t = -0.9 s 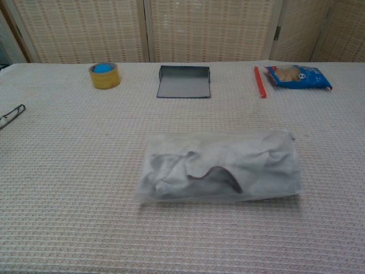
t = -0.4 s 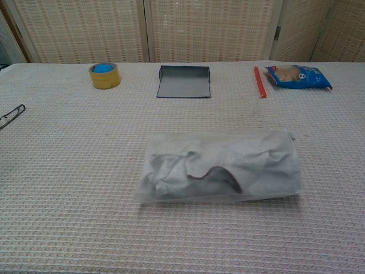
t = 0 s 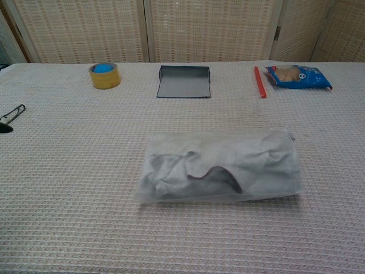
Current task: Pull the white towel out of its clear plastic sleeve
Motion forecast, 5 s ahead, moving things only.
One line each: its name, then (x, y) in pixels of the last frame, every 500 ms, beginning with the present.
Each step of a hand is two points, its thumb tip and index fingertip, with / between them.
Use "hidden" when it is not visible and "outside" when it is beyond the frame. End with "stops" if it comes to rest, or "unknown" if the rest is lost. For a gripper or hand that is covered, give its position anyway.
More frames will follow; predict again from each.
left robot hand: (0, 186)/(13, 130) (77, 236)/(87, 205) (108, 223)/(125, 192) (123, 217)/(136, 186) (135, 208)/(142, 187) (137, 200)/(141, 186) (144, 210)/(158, 175) (151, 208)/(160, 181) (150, 198)/(154, 187) (148, 191)/(150, 188) (146, 190)/(148, 187)

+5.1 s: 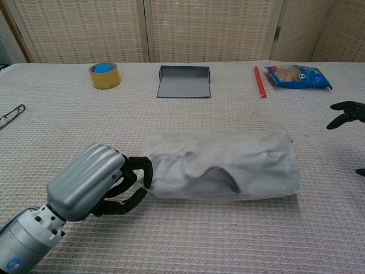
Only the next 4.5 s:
white towel with dark trim: (221, 166) (217, 166) (216, 165) (216, 163) (233, 158) (279, 143) (310, 133) (315, 132) stops
clear plastic sleeve: (219, 166) (216, 165) (214, 165) (211, 163) (198, 154) (162, 138) (135, 131) (130, 131) stops
left robot hand: (145, 190)/(147, 187) (140, 183)/(141, 181) (138, 181)/(140, 179) (134, 173)/(136, 171) (121, 159)/(124, 157) (88, 141)/(91, 139) (64, 134)/(67, 129) (61, 147)/(71, 113) (58, 160)/(75, 90) outside
right robot hand: (356, 171)/(327, 128) (293, 154)/(277, 131) (287, 152)/(275, 138) (291, 148)/(292, 142) (309, 136)/(317, 131) (343, 109)/(349, 103) (364, 92)/(364, 86) (364, 91)/(364, 84) outside outside

